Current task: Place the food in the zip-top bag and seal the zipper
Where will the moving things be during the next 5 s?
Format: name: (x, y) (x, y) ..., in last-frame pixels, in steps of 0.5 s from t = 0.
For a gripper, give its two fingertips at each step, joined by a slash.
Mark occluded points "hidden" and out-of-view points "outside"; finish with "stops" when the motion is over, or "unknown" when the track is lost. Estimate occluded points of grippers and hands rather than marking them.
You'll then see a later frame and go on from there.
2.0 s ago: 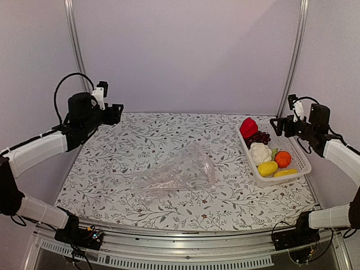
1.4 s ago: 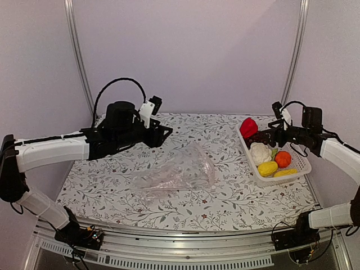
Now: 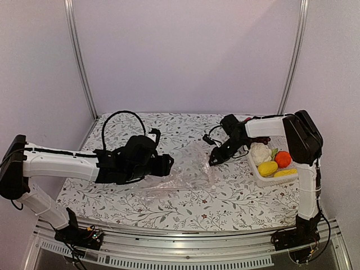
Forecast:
clear zip-top bag: (179, 173) (187, 149) (195, 127) (196, 120) (184, 128) (177, 134) (175, 135) (177, 126) (167, 119) (150, 129) (179, 151)
robot's left gripper: (158, 159)/(173, 161) (157, 144)/(173, 143) (166, 132)/(181, 129) (169, 127)/(184, 123) (168, 138)/(182, 131) (168, 142)/(173, 140) (168, 136)/(168, 136) (164, 120)/(164, 120) (158, 115)/(158, 115) (151, 117)/(151, 117) (178, 144)/(178, 144)
robot's right gripper: (210, 165)/(212, 164) (213, 126)/(213, 126) (219, 106)/(219, 105) (216, 105)/(216, 105) (193, 129)/(193, 129) (190, 131)/(190, 131) (187, 133)/(187, 133) (200, 113)/(202, 113) (202, 110)/(210, 106) (237, 119)/(244, 113) (245, 134)/(253, 126)

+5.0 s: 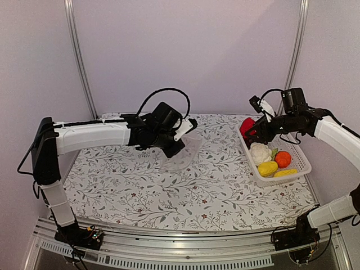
clear zip-top bag: (181, 153) (190, 146) (193, 150) (194, 150) (197, 148) (201, 143) (205, 136) (209, 130) (201, 130) (202, 125) (163, 116)
red bell pepper: (249, 128) (249, 128) (249, 128) (248, 127) (250, 128) (243, 122) (230, 115) (217, 107) (219, 106) (205, 133) (156, 129)
robot's left gripper: (179, 144)/(179, 144) (185, 141)/(185, 141) (189, 144)/(189, 144) (189, 145)/(189, 145) (191, 144)/(191, 144) (198, 135)/(198, 135) (197, 118)/(197, 118) (203, 118)/(203, 118) (207, 114)/(207, 114) (197, 114)/(197, 114) (152, 99)/(152, 99)
robot's right gripper: (246, 134)/(254, 126) (256, 130)/(266, 127) (252, 122)/(263, 124) (246, 126)/(256, 130) (247, 127)/(254, 130) (259, 109)/(266, 108) (237, 109)/(240, 104) (219, 111)/(223, 105) (218, 110)/(226, 104) (216, 104)/(227, 95) (245, 100)/(254, 95)

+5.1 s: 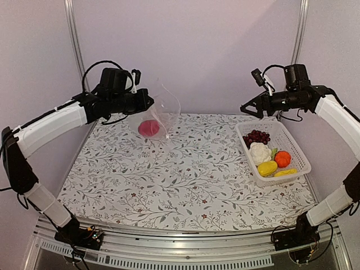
clear zip-top bag: (157, 115) (166, 133) (174, 138) (176, 138) (176, 135) (157, 119) (136, 116) (139, 138) (147, 142) stops
red bell pepper: (148, 128) (146, 145) (151, 146) (154, 148) (158, 148) (146, 138) (126, 139) (121, 158) (131, 158) stops
robot's left gripper: (153, 102)/(153, 102) (175, 121)/(175, 121) (177, 125)/(183, 125) (180, 135)/(184, 134) (172, 127)/(172, 127) (156, 117)/(156, 117) (112, 95)/(112, 95) (156, 134)/(156, 134) (160, 134)/(160, 134) stops
robot's right gripper: (240, 109)/(248, 104) (197, 113)/(207, 107) (188, 121)/(188, 121) (187, 124)/(188, 124) (200, 120)/(203, 120) (188, 120)/(194, 115) (225, 101)/(227, 96) (237, 123)/(246, 117) (250, 134)/(260, 131) (255, 147)/(267, 142) (255, 151)/(268, 148)

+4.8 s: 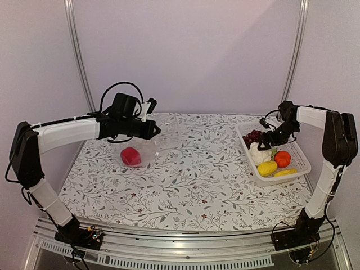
clear zip-top bag: (148, 141) (150, 140) (156, 137) (167, 137) (184, 131) (183, 133) (180, 141) (177, 150) (176, 154) (177, 150) (178, 150)
red bell pepper: (130, 156) (133, 155) (138, 154) (148, 151) (165, 147) (167, 150) (166, 158) (166, 169) (162, 167) (159, 155) (161, 154)
white cauliflower: (262, 154) (260, 154) (266, 140) (257, 121) (221, 108) (214, 114) (211, 123) (209, 130) (210, 146) (207, 155) (207, 154)
robot's left gripper: (159, 131)/(159, 131) (161, 132)/(161, 132) (166, 129)/(166, 129) (181, 127)/(181, 127) (194, 121)/(194, 121) (196, 122)/(196, 122) (197, 124)/(197, 124) (194, 121)/(194, 121) (201, 127)/(202, 127) (202, 133)/(203, 133) (201, 133)/(202, 133)
robot's right gripper: (258, 149)/(271, 145) (255, 151)/(264, 149) (265, 137)/(272, 134) (258, 117)/(263, 114) (224, 104)/(226, 100) (210, 111)/(215, 106) (211, 121)/(219, 115) (205, 131)/(213, 124) (204, 132)/(215, 122) (207, 130)/(219, 121) (217, 152)/(227, 145)

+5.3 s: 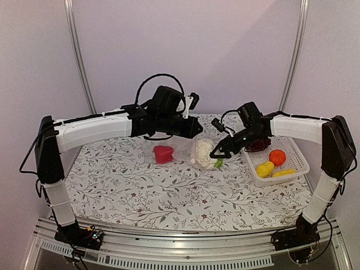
clear zip-top bag: (179, 150) (178, 150) (184, 153) (187, 156) (187, 156) (187, 153) (191, 147) (194, 143) (194, 140) (193, 141) (192, 142)
red bell pepper: (163, 154) (163, 155) (162, 156) (162, 156) (163, 157) (164, 156) (172, 155) (178, 156) stops
white cauliflower: (206, 154) (204, 146) (190, 148) (182, 150) (182, 151) (184, 151) (192, 150) (198, 150) stops
robot's left gripper: (200, 129)/(202, 130) (200, 132)/(202, 132) (188, 121)/(190, 121) (180, 115)/(187, 114) (207, 148)/(220, 153) (206, 149)/(206, 149) (197, 115)/(197, 115) (201, 118)/(201, 118) (196, 116)/(196, 116) (201, 119)/(201, 119) (196, 118)/(201, 120)
robot's right gripper: (211, 156)/(217, 151) (206, 143)/(211, 142) (206, 129)/(217, 128) (217, 143)/(226, 139) (246, 128)/(257, 126) (247, 129)/(256, 127) (219, 131)/(226, 129) (220, 131)/(228, 128) (220, 140)/(225, 130) (204, 148)/(204, 132) (199, 157)/(199, 155)

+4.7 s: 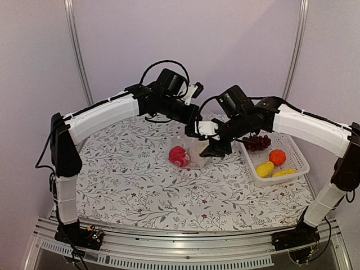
clear zip-top bag: (193, 142) (192, 142) (187, 145) (181, 144) (174, 139) (174, 139) (176, 142) (177, 140) stops
red bell pepper: (179, 156) (177, 155) (172, 166) (168, 172) stops
white cauliflower: (199, 151) (197, 152) (193, 160) (187, 163) (182, 161) stops
small orange pumpkin: (277, 157) (277, 157) (277, 157) (277, 157) (277, 157) (277, 157) (277, 157) (278, 158) (281, 160) (283, 155) (252, 123)
robot's left gripper: (200, 119)/(201, 120) (192, 120)/(199, 123) (181, 115)/(186, 118) (178, 112)/(178, 112) (164, 109)/(164, 109) (166, 108)/(166, 108) (169, 116)/(169, 116) (171, 113)/(171, 113) stops
robot's right gripper: (201, 156)/(200, 141) (198, 154)/(198, 154) (191, 143)/(191, 143) (188, 145)/(187, 134) (244, 113)/(246, 105) (264, 152)/(270, 147) (270, 154)/(279, 147) (269, 155)/(280, 148) (272, 160)/(285, 153) (276, 159)/(287, 153) (247, 120)/(256, 111)

